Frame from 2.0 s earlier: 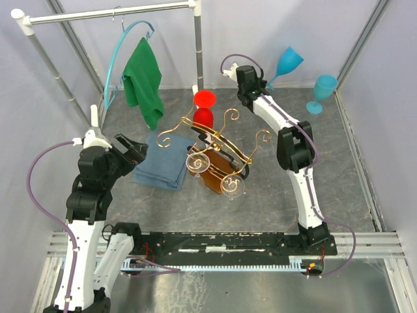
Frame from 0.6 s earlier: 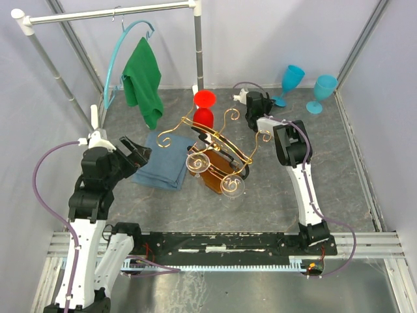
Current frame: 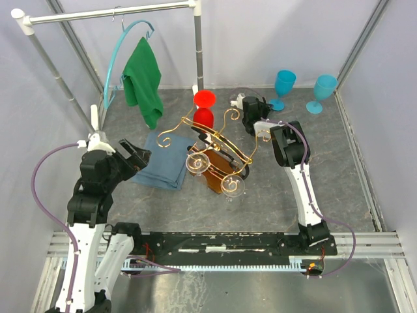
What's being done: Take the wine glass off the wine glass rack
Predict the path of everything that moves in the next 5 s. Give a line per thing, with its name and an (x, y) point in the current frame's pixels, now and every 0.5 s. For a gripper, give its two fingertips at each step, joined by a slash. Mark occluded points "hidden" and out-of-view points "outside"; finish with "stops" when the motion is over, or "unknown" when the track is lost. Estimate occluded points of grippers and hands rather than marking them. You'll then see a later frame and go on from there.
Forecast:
red wine glass: (204, 110) (204, 110) (204, 110) (204, 110) (204, 110) (204, 110) (204, 110) (203, 111) (206, 108) (203, 105) (204, 100)
robot's right gripper: (271, 106)/(272, 105) (269, 111)/(270, 109) (265, 123)/(268, 120) (267, 139)/(272, 136) (252, 89)/(259, 88) (222, 96)/(225, 97) (213, 98)/(215, 99) (212, 96)/(213, 96) (208, 95)/(209, 96) (207, 97)/(207, 97) (214, 90)/(214, 90)

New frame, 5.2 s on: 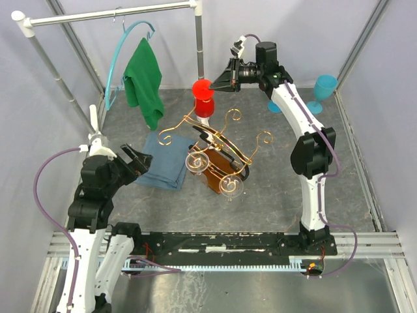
red wine glass: (203, 98) (230, 97) (257, 96) (283, 95) (308, 103) (332, 113) (341, 121) (340, 122) stops
robot's right gripper: (210, 88)/(210, 88) (207, 100)/(207, 100) (229, 97)/(229, 97) (276, 88)/(276, 88) (332, 116)/(332, 116) (330, 127)/(330, 127) (323, 131)/(323, 131) (322, 131)/(322, 131) (321, 133)/(321, 133) (318, 139)/(320, 137) (310, 141)/(326, 131)

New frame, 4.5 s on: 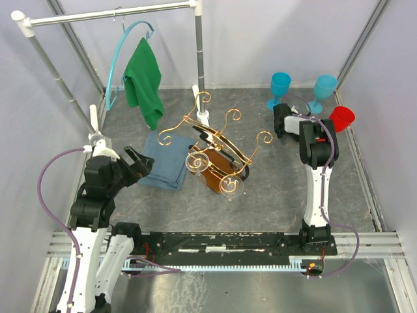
robot's left gripper: (135, 170)/(152, 159) (134, 169)/(152, 159) (134, 169)/(152, 159) (133, 170)/(151, 159) (131, 162)/(149, 151) (151, 147)/(161, 142) (186, 159)/(193, 157) (182, 156)/(191, 154) (178, 159)/(187, 155) (184, 160)/(188, 159) (187, 159)/(190, 158)
robot's right gripper: (318, 139)/(320, 137) (309, 141)/(326, 132) (289, 143)/(307, 137) (283, 113)/(295, 113) (285, 116)/(295, 117) (266, 162)/(273, 163) (260, 160)/(266, 161) stops

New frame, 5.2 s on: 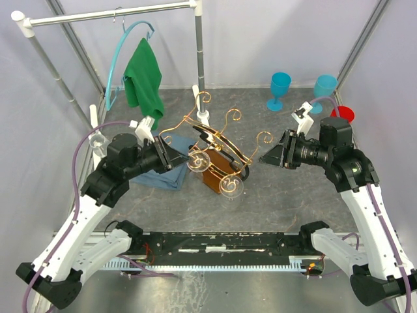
clear champagne flute: (198, 166) (198, 166) (197, 167) (196, 165) (193, 163) (195, 159) (200, 158) (205, 159) (208, 150) (201, 146) (202, 146)
robot's left gripper: (188, 159)/(190, 158) (190, 159)/(193, 157) (194, 158)/(195, 158) (190, 160)/(190, 160) (185, 157)/(185, 157) (189, 151)/(189, 151) (197, 148)/(197, 148) (203, 149)/(203, 149) (202, 138)/(202, 138) (191, 141)/(191, 141) (187, 157)/(187, 157)
robot's right gripper: (258, 159)/(264, 160) (258, 159)/(263, 159) (258, 159)/(263, 160) (258, 160)/(263, 160) (258, 161)/(263, 161) (258, 162)/(264, 162) (258, 162)/(263, 163) (257, 161)/(263, 162) (252, 155)/(257, 155) (241, 136)/(243, 141) (226, 132)/(225, 142)

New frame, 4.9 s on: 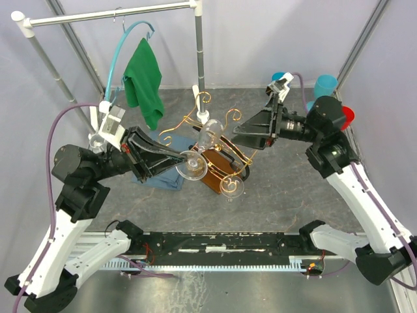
clear champagne flute: (202, 148) (201, 134) (198, 142) (199, 137) (199, 135) (199, 134) (198, 134) (219, 124) (270, 95) (295, 96) hidden
robot's left gripper: (188, 155)/(188, 155) (188, 156)/(188, 156) (184, 168)/(184, 168) (187, 165)/(187, 165) (187, 163)/(187, 163) (188, 161)/(188, 161) (187, 145)/(189, 174) (169, 145)/(175, 184) (168, 143)/(177, 178) (169, 137)/(181, 168) (172, 123)/(187, 151)
robot's right gripper: (233, 130)/(232, 139) (210, 128)/(210, 143) (206, 121)/(206, 135) (203, 113)/(203, 126) (202, 111)/(203, 124) (202, 108)/(203, 121) (200, 109)/(202, 120) (233, 97)/(236, 107) (290, 64)/(298, 73) (301, 75)/(315, 79) (296, 89)/(310, 89)

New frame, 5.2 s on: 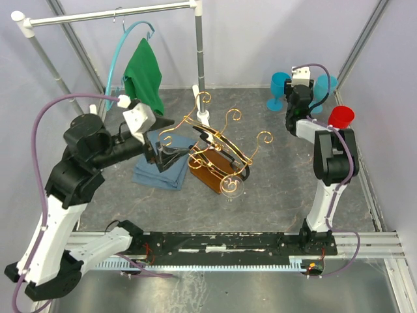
clear champagne flute: (231, 191) (231, 191) (231, 191) (231, 191) (231, 191) (231, 191) (231, 191) (234, 191) (238, 192) stops
robot's left gripper: (176, 122)/(190, 148) (183, 120)/(197, 144) (183, 120)/(197, 143) (177, 126)/(192, 147) (198, 161)/(205, 169) (205, 162)/(212, 169) (221, 175)/(228, 182) (226, 177)/(231, 182) (231, 182)/(234, 185) (235, 181)/(238, 185) (240, 188)/(243, 191)
robot's right gripper: (294, 87)/(307, 87) (296, 83)/(309, 84) (296, 90)/(313, 93) (297, 93)/(318, 95) (307, 108)/(328, 112) (298, 123)/(317, 127) (297, 126)/(316, 129) (299, 128)/(317, 132) (301, 128)/(319, 132) stops

